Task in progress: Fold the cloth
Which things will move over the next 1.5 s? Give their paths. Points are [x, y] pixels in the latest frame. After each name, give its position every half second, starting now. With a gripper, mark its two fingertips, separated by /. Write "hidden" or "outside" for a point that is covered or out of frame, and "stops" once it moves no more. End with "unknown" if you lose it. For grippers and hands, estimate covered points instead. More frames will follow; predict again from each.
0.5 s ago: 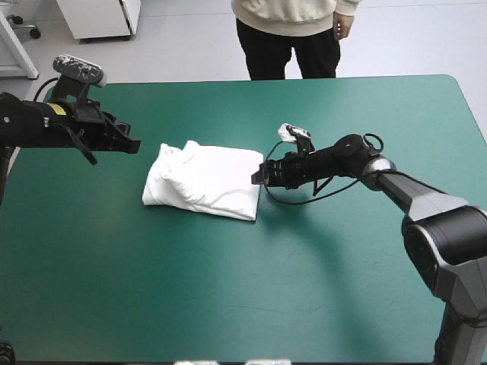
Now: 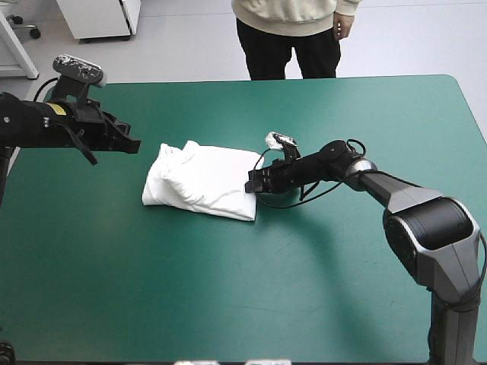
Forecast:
folded white cloth: [205, 181] [251, 177] [372, 186] [400, 192]
right gripper: [246, 187]/[250, 177] [292, 165]/[295, 176] [403, 180]/[406, 184] [427, 187]/[429, 191]

